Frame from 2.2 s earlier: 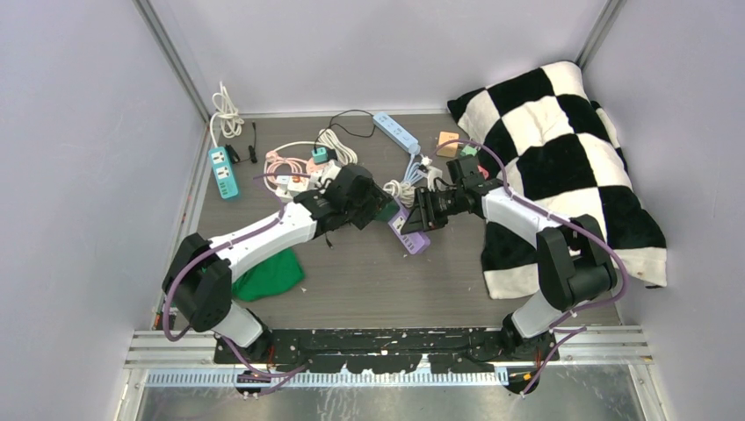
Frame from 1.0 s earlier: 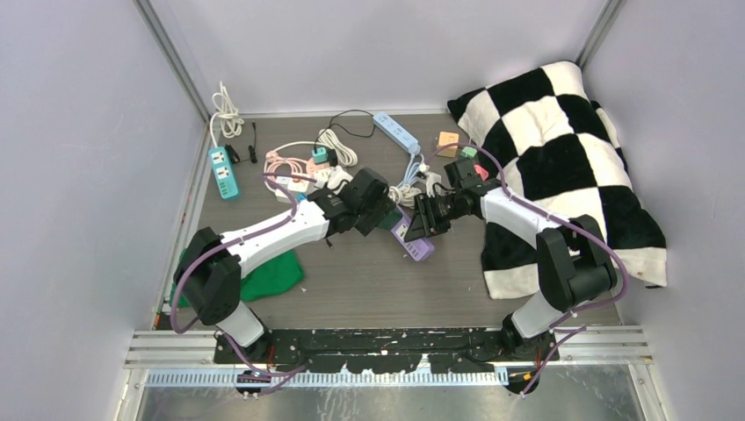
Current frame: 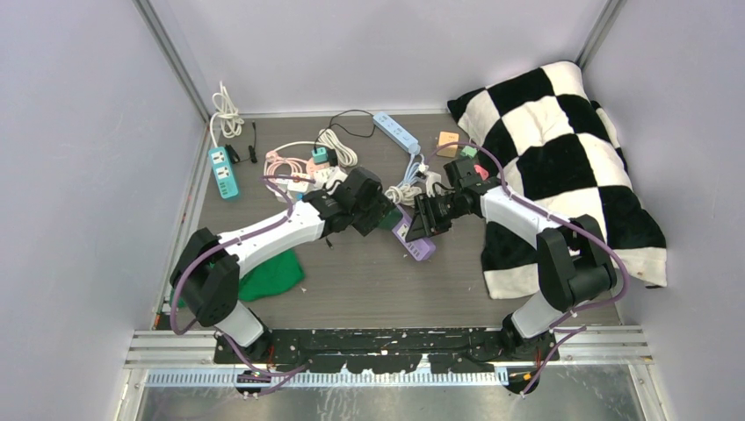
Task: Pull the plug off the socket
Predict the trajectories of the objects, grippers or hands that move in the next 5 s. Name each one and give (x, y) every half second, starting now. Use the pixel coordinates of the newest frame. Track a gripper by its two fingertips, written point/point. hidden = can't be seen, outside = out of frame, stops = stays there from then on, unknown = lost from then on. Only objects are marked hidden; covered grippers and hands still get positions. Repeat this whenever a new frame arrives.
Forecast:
purple power strip: (410, 234) (409, 235) (411, 235) (409, 235) (409, 235) (409, 235) (407, 236) (405, 240) (403, 244) (423, 236) (445, 184)
dark green cube plug: (389, 217) (384, 222) (389, 219) (387, 220) (382, 223) (382, 222) (365, 223) (364, 217) (364, 211) (361, 214) (353, 204)
robot's left gripper: (379, 222)/(392, 206) (376, 227)/(386, 210) (378, 225)/(390, 208) (375, 225)/(388, 208) (373, 229)/(383, 212) (371, 227)/(384, 210) (357, 230)/(367, 214) (353, 206)/(364, 196) (357, 212)/(368, 204) (354, 216)/(365, 208) (344, 203)/(357, 198)
robot's right gripper: (407, 240)/(414, 239) (406, 242)/(413, 240) (408, 241)/(415, 240) (406, 241)/(412, 239) (406, 242)/(413, 240) (406, 242)/(413, 239) (407, 242)/(413, 240) (409, 247)/(414, 243) (405, 251)/(410, 248) (424, 239)/(430, 238) (448, 190)/(452, 188)

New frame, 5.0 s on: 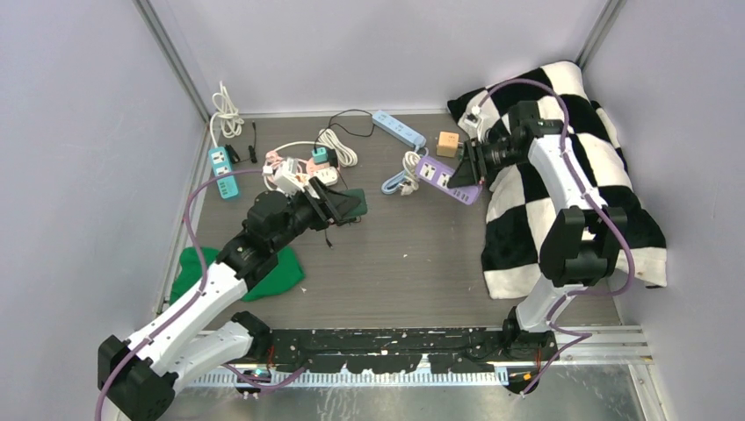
purple power strip: (447, 180) (430, 159) (412, 137) (416, 151) (420, 164) stops
dark green cube plug: (353, 204) (349, 205) (345, 207) (361, 204) (378, 203) (390, 208) (402, 213) (412, 217) (417, 222) (429, 218) (436, 210)
robot's left gripper: (343, 204)/(357, 198) (335, 206)/(349, 201) (332, 207)/(346, 201) (355, 208)/(369, 202) (373, 202)/(382, 195) (392, 209)/(398, 197) (404, 220)/(410, 206) (417, 223)/(421, 210) (418, 230)/(424, 209) (408, 227)/(417, 208) (369, 210)/(384, 198)
robot's right gripper: (448, 186)/(452, 183) (419, 121)/(425, 120) (405, 134)/(412, 134) (412, 160)/(432, 156) (424, 181)/(433, 160) (423, 226)/(427, 199) (415, 223)/(420, 195) (412, 237)/(415, 214) (415, 240)/(416, 220) (425, 240)/(426, 221) (430, 234)/(434, 217)

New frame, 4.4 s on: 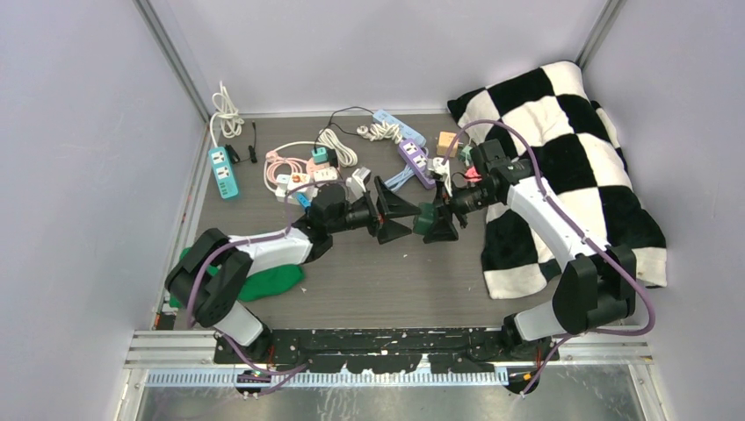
dark green cube plug: (428, 219) (435, 211) (443, 197) (451, 178) (452, 161) (451, 157) (450, 159) (452, 161) stops
robot's left gripper: (411, 230)/(419, 210) (377, 212)/(392, 200) (338, 221)/(352, 206) (321, 210)/(339, 193) (309, 204)/(329, 186) (287, 201)/(313, 185) (271, 193)/(303, 180) (264, 185)/(299, 174) (274, 162)/(304, 148) (268, 141)/(299, 130) (243, 156)/(281, 148)
robot's right gripper: (424, 239)/(425, 220) (430, 237)/(432, 219) (436, 212)/(449, 200) (444, 192)/(464, 187) (440, 172)/(460, 169) (439, 170)/(458, 167) (440, 171)/(462, 168) (445, 161)/(473, 156) (483, 132)/(514, 129) (497, 110)/(529, 107) (490, 105)/(517, 102)

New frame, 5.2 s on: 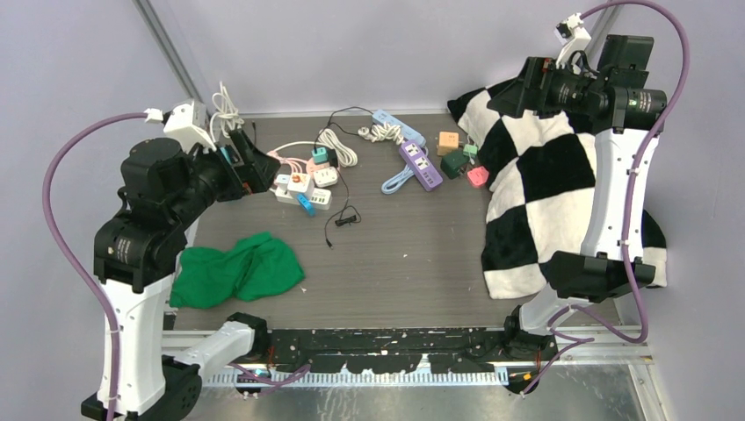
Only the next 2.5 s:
robot's left gripper: (238, 168)/(278, 160) (236, 187)/(276, 178) (238, 189)/(278, 180) (241, 187)/(280, 179) (247, 192)/(285, 183) (248, 194)/(286, 186)

